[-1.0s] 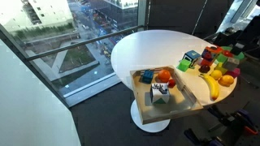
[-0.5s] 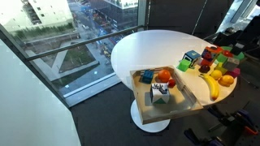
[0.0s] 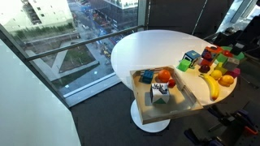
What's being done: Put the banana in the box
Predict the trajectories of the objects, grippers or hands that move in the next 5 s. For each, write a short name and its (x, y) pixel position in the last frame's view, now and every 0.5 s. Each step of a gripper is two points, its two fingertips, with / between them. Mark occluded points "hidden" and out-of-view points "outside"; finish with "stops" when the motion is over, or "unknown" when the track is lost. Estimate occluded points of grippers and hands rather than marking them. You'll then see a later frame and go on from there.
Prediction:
gripper: (246, 45)/(234, 54) (247, 46)/(235, 54) (249, 53)/(236, 61) (244, 65)/(227, 71) (237, 73)/(219, 77) (233, 75)/(216, 78) (233, 76)/(216, 80) (231, 79)/(214, 81) (224, 82)/(208, 82) (222, 86)/(207, 86) (215, 85)/(208, 86)

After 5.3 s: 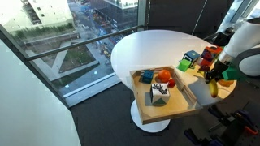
yellow banana: (210, 83) (207, 77) (201, 75) (192, 73) (184, 79) (179, 86) (179, 91) (181, 94) stops
gripper: (214, 83)/(207, 83) (210, 78)/(203, 78) (204, 75)/(197, 76) (195, 73)/(188, 74) (186, 76)/(179, 77) (180, 82)/(173, 84) (182, 87)/(173, 90) (187, 86)/(172, 91) (192, 81)/(177, 85) (202, 75)/(187, 79) (216, 67)/(200, 73)

